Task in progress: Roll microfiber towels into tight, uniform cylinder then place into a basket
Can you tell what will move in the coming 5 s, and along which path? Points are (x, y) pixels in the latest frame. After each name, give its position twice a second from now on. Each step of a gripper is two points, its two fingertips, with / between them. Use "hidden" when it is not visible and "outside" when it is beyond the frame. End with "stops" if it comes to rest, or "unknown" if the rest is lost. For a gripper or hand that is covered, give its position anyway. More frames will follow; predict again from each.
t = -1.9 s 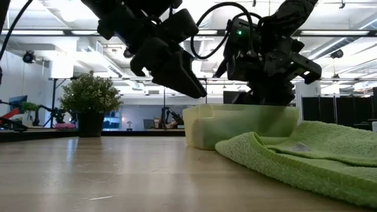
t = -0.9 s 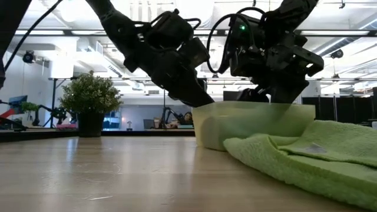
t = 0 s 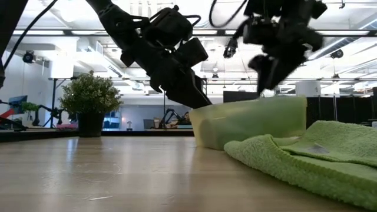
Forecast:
translucent yellow-green plastic basket: (249, 124) (233, 127) (232, 125) (232, 123) (230, 114) (228, 119) (227, 123) (226, 127) (226, 127) (229, 127) (234, 126)
dark rolled towel: (247, 128) (232, 131) (231, 131) (230, 128) (226, 120) (225, 124) (223, 129) (223, 132) (222, 132) (224, 132) (231, 132)
robot's left gripper: (213, 113)/(211, 112) (207, 102)/(204, 103) (184, 103)/(183, 106) (184, 105)/(182, 109) (183, 108)/(182, 113) (181, 111)/(180, 116) (165, 104)/(165, 110) (154, 102)/(152, 107) (147, 95)/(145, 99) stops
robot's right gripper: (270, 91)/(259, 95) (239, 115)/(232, 113) (216, 104)/(216, 103) (204, 130)/(204, 130) (201, 138)/(201, 138) (201, 133)/(200, 133) (203, 125)/(203, 125) (214, 124)/(214, 124) (211, 109)/(211, 109) (204, 97)/(204, 97) (185, 53)/(185, 53)

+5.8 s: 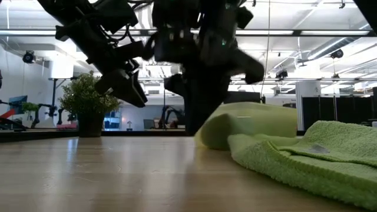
translucent yellow-green plastic basket: (244, 126) (259, 126) (275, 126) (278, 126) (272, 127) (266, 127) (262, 127) (258, 127) stops
dark rolled towel: (242, 131) (258, 130) (274, 130) (277, 130) (271, 130) (266, 130) (262, 130) (258, 130) stops
robot's left gripper: (146, 98)/(144, 103) (145, 100)/(143, 105) (145, 100)/(143, 105) (147, 97)/(143, 102) (147, 97)/(145, 102) (147, 97)/(144, 102) (147, 98)/(144, 102) (146, 99)/(143, 103) (149, 97)/(146, 101) (162, 82)/(156, 84) (171, 58)/(151, 66)
robot's right gripper: (190, 131)/(190, 131) (218, 118)/(218, 118) (230, 115)/(230, 115) (303, 126)/(303, 126) (284, 121)/(284, 121) (276, 129)/(276, 129) (263, 125)/(263, 125) (255, 124)/(255, 124) (247, 131)/(247, 131) (236, 112)/(236, 112) (256, 76)/(256, 76)

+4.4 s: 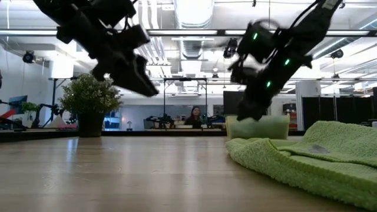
green microfiber towel: (324, 158) (324, 158) (324, 158) (324, 158) (319, 163) (266, 161) (200, 155) (173, 153) (173, 152) (176, 152) (181, 152)
robot's left gripper: (156, 91)/(153, 93) (165, 62)/(145, 69) (207, 71)/(188, 78) (220, 74)/(193, 93) (214, 81)/(201, 88) (171, 117)/(164, 120) (122, 132)/(117, 135) (108, 132)/(103, 133) (130, 105)/(128, 106) (132, 132)/(128, 134) (142, 141)/(138, 140)
robot's right gripper: (238, 120)/(238, 120) (249, 81)/(249, 81) (288, 85)/(288, 85) (323, 85)/(323, 85) (306, 157)/(306, 157) (229, 150)/(229, 149) (151, 150)/(151, 150) (163, 141)/(163, 141) (173, 98)/(173, 98) (200, 50)/(200, 50) (228, 67)/(228, 67)

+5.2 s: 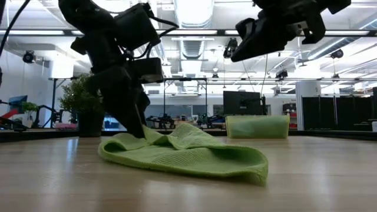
green microfiber towel: (183, 153) (183, 152) (183, 150) (184, 153) (184, 154) (182, 154) (180, 153) (177, 153) (174, 152) (172, 151) (171, 151)
robot's left gripper: (146, 135)/(142, 134) (152, 133)/(148, 132) (171, 120)/(169, 117) (181, 111)/(182, 110) (165, 126)/(165, 127) (153, 135)/(154, 135) (147, 142)/(147, 142) (152, 139)/(152, 139) stops
robot's right gripper: (232, 61)/(232, 61) (228, 75)/(228, 75) (207, 89)/(207, 89) (202, 105)/(199, 103) (191, 110)/(186, 106) (179, 135)/(172, 133) (174, 141)/(168, 141) (170, 139)/(164, 139) (181, 139)/(173, 142) (187, 122)/(178, 126) (201, 126)/(192, 131)

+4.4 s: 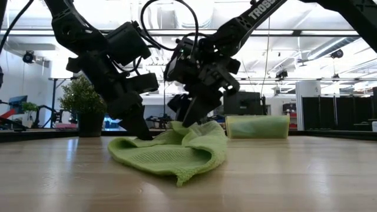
green microfiber towel: (172, 151) (172, 151) (171, 150) (171, 147) (172, 140) (187, 135) (184, 146) (188, 147) (188, 147) (188, 147) (190, 144)
robot's left gripper: (152, 139)/(152, 139) (150, 140)/(151, 140) (150, 140)/(150, 141) (152, 139)/(152, 139) (150, 137)/(151, 138) (149, 136)/(150, 137) (158, 131)/(159, 132) (159, 123)/(158, 123) (114, 127)/(113, 131) (138, 68)/(132, 62) (125, 101)/(106, 102)
robot's right gripper: (184, 125)/(176, 129) (200, 127)/(191, 131) (206, 119)/(198, 122) (210, 135)/(210, 135) (215, 107)/(215, 107) (266, 104)/(266, 104) (292, 128)/(292, 128) (301, 153)/(301, 153) (303, 154)/(303, 154) (303, 155)/(303, 155) (291, 138)/(291, 138)

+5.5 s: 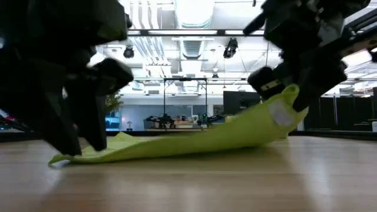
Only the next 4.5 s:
green microfiber towel: (194, 138) (203, 124) (203, 122) (180, 115) (174, 109) (181, 123) (184, 134) (187, 137) (186, 137) (182, 133)
robot's left gripper: (100, 139)/(79, 144) (95, 153)/(74, 158) (92, 154)/(77, 158) (72, 137)/(72, 137) (69, 29)/(69, 29) (101, 90)/(101, 90) (109, 114)/(109, 114) (123, 112)/(123, 112) (120, 116)/(120, 116) (116, 103)/(116, 103)
robot's right gripper: (293, 111)/(293, 111) (267, 85)/(267, 85) (268, 81)/(268, 81) (270, 79)/(270, 79) (343, 68)/(343, 68) (264, 91)/(264, 91) (255, 127)/(255, 127) (251, 129)/(251, 129) (247, 130)/(247, 130) (240, 126)/(240, 126)

